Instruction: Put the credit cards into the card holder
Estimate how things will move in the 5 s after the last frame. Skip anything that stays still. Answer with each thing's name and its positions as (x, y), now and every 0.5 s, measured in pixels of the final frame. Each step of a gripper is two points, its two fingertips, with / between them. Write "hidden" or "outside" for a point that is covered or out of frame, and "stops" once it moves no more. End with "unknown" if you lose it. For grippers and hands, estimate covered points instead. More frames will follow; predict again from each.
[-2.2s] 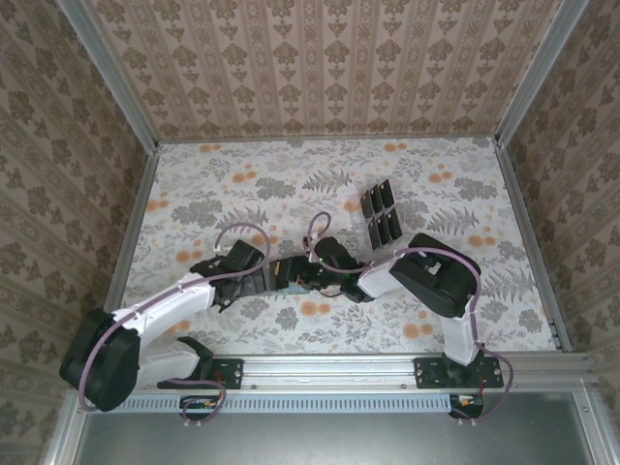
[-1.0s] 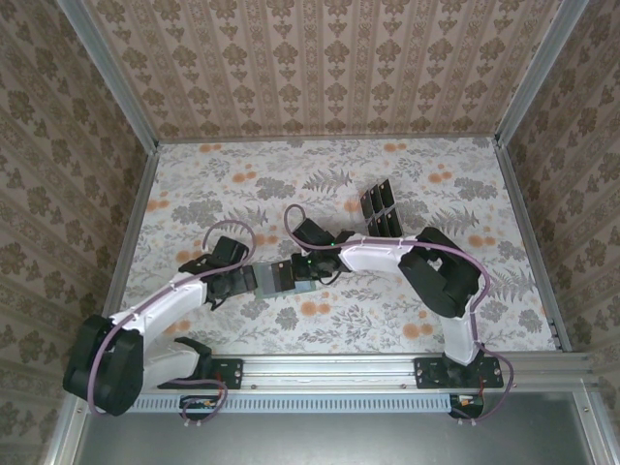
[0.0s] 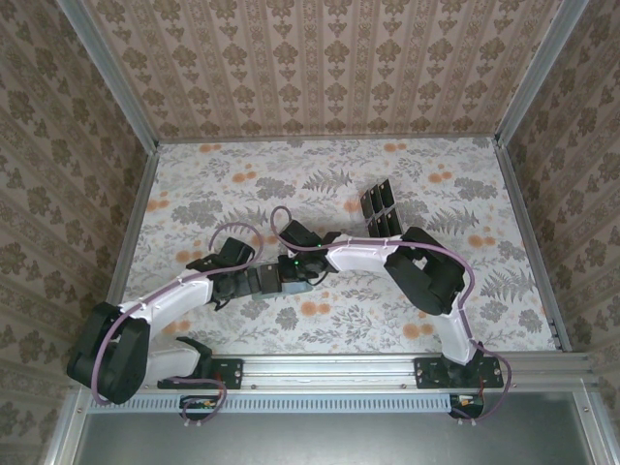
robot's left gripper: (216, 291)/(249, 283) (216, 290)/(250, 282) (218, 283)/(252, 275) (220, 283)/(253, 276) (223, 284)/(256, 278) (224, 284)/(258, 278) (216, 276)/(250, 268) (213, 276)/(246, 267) (214, 276)/(248, 267) (219, 276)/(253, 268) (231, 279)/(265, 276)
robot's right gripper: (282, 277)/(284, 277) (289, 277)/(292, 277) (300, 271)/(302, 271) (291, 269)/(292, 269) (291, 271)/(292, 271) (287, 270)/(287, 270) (289, 264)/(290, 264) (288, 269)/(289, 269) (285, 276)/(285, 276) (285, 261)/(296, 260) (291, 258)/(302, 256)

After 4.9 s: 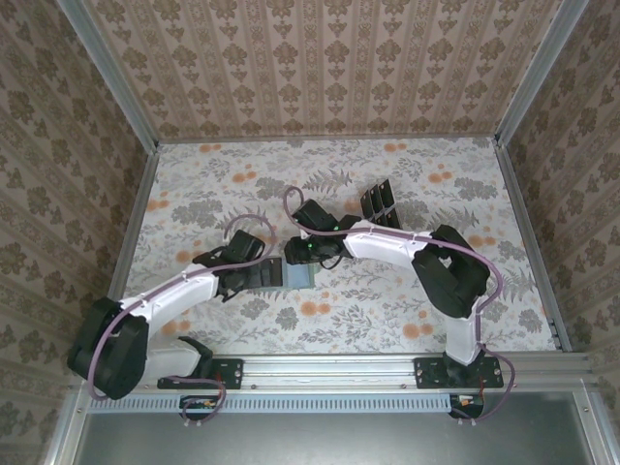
robot's left gripper: (230, 278)/(264, 274) (232, 281)/(266, 279) (234, 281)/(267, 278) (231, 277)/(265, 273) (243, 277)/(277, 277) (252, 277)/(285, 279) (247, 277)/(281, 278) (245, 279)/(279, 281) (245, 280)/(278, 282) (241, 277)/(275, 278) (217, 275)/(253, 269)
robot's right gripper: (290, 256)/(302, 255) (292, 261)/(304, 259) (285, 266)/(298, 265) (281, 265)/(294, 266) (279, 264)/(293, 265) (278, 264)/(292, 265) (279, 263)/(293, 265) (289, 258)/(303, 261) (290, 267)/(304, 270) (280, 265)/(293, 268) (259, 259)/(273, 262)

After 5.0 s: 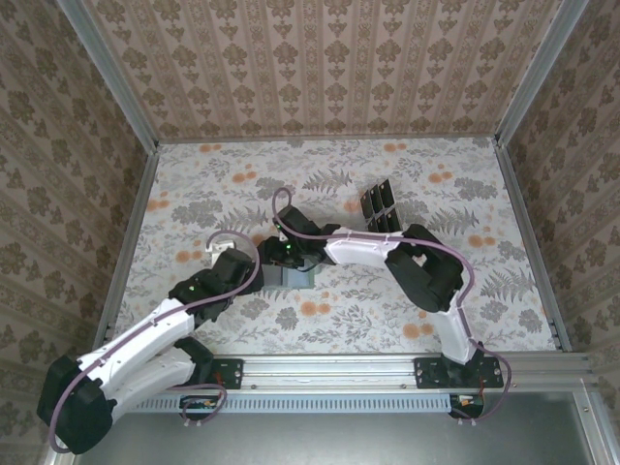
black credit card: (374, 233) (374, 233) (374, 233) (374, 233) (374, 233) (373, 232) (364, 226) (338, 233) (288, 268) (288, 268) (297, 263)
robot's left gripper: (218, 275)/(253, 269) (220, 275)/(255, 269) (223, 271)/(257, 265) (223, 260)/(257, 256) (224, 258)/(257, 253) (224, 259)/(258, 254) (225, 260)/(259, 255) (223, 260)/(257, 256) (219, 261)/(253, 255) (218, 262)/(252, 256) (226, 263)/(259, 257)
robot's right gripper: (259, 259)/(273, 261) (257, 263)/(272, 264) (315, 217)/(329, 216) (366, 230)/(374, 228) (375, 231)/(383, 228) (376, 232)/(379, 231) (377, 230)/(377, 230) (337, 231)/(337, 231) (291, 266)/(292, 266) (290, 266)/(291, 266) (304, 259)/(305, 259)

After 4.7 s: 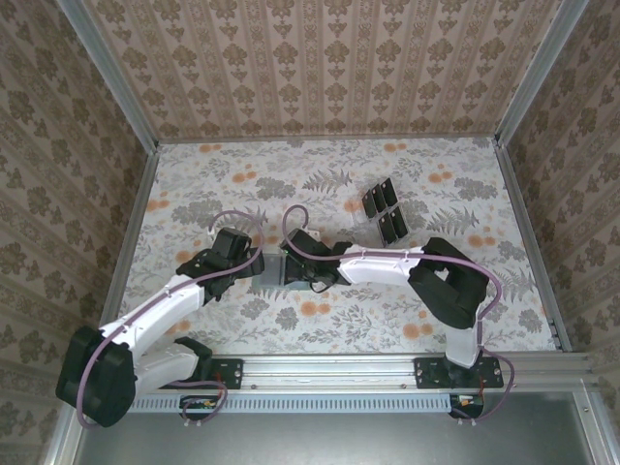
green card holder with clear sleeves: (282, 271) (294, 263) stops
black credit card: (270, 271) (283, 262) stops
black credit card: (289, 268) (302, 260) (303, 260) (303, 260) (305, 259) (307, 258) (304, 257) stops
robot's left gripper: (219, 262)/(253, 256) (232, 262)/(266, 258) (247, 260)/(280, 261) (243, 262)/(276, 263) (240, 264)/(274, 265) stops
robot's right gripper: (295, 267)/(296, 267) (307, 258)/(308, 258) (309, 259)/(309, 259) (310, 259)/(310, 259) (308, 258)/(308, 258) (309, 257)/(310, 257) (304, 253)/(304, 253) (305, 255)/(306, 255) stops

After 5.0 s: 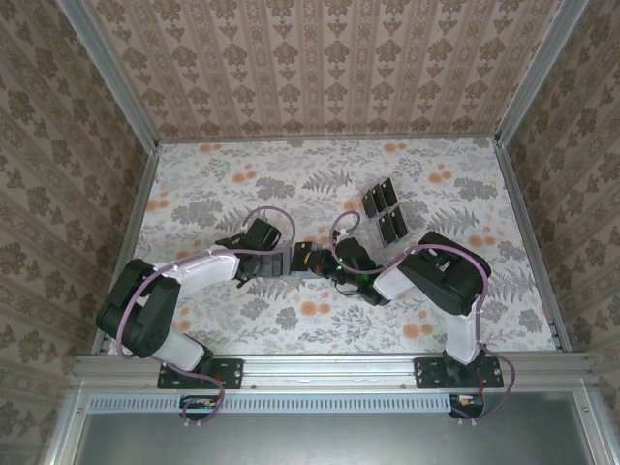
black credit card: (301, 257) (301, 256) (299, 255) (298, 259) (297, 260) (293, 261) (289, 261) (288, 261) stops
robot's left gripper: (239, 264)/(272, 265) (239, 264)/(272, 265) (239, 264)/(272, 265) (239, 264)/(272, 265) (239, 264)/(272, 265) (239, 264)/(272, 265) (238, 264)/(271, 264) (223, 262)/(257, 259) (223, 264)/(256, 260) (222, 268)/(256, 265) (224, 269)/(257, 266)
robot's right gripper: (307, 258)/(307, 258) (307, 256)/(307, 256) (305, 257)/(305, 258) (304, 261)/(304, 261) (302, 263)/(302, 263) (299, 263)/(300, 263) (294, 263)/(295, 263) (288, 258)/(298, 262) (298, 258)/(307, 259) (301, 261)/(303, 261) (296, 262)/(297, 262)

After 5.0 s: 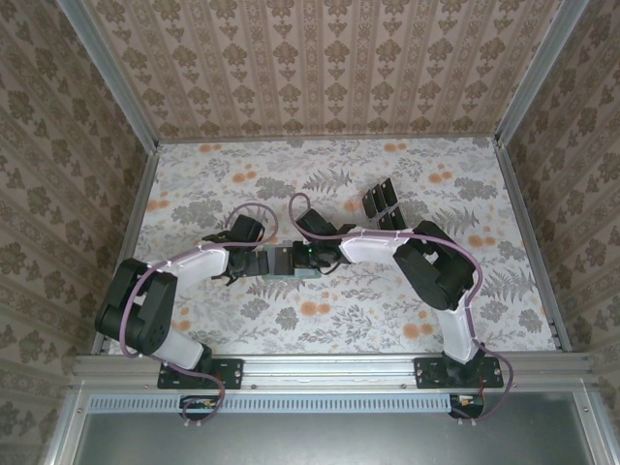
green card holder with clear sleeves: (291, 262) (288, 260) (290, 260) (291, 261) (291, 261) (291, 261) (291, 261) (291, 259) (297, 258) (302, 257) (304, 258)
robot's left gripper: (224, 269)/(257, 266) (226, 269)/(259, 266) (224, 269)/(257, 265) (217, 267)/(250, 261) (219, 269)/(252, 263) (238, 257)/(268, 249) (256, 253)/(282, 243) (262, 253)/(288, 244) (272, 244)/(297, 236) (300, 246)/(325, 239) (301, 249)/(327, 242)
robot's right gripper: (295, 262)/(297, 262) (289, 260)/(291, 260) (293, 260)/(299, 260) (301, 258)/(303, 258) (293, 255)/(296, 255) (310, 249)/(326, 250) (321, 258)/(334, 259) (323, 262)/(325, 262) (323, 259)/(324, 259) (322, 257)/(331, 259) (336, 257)/(343, 258)

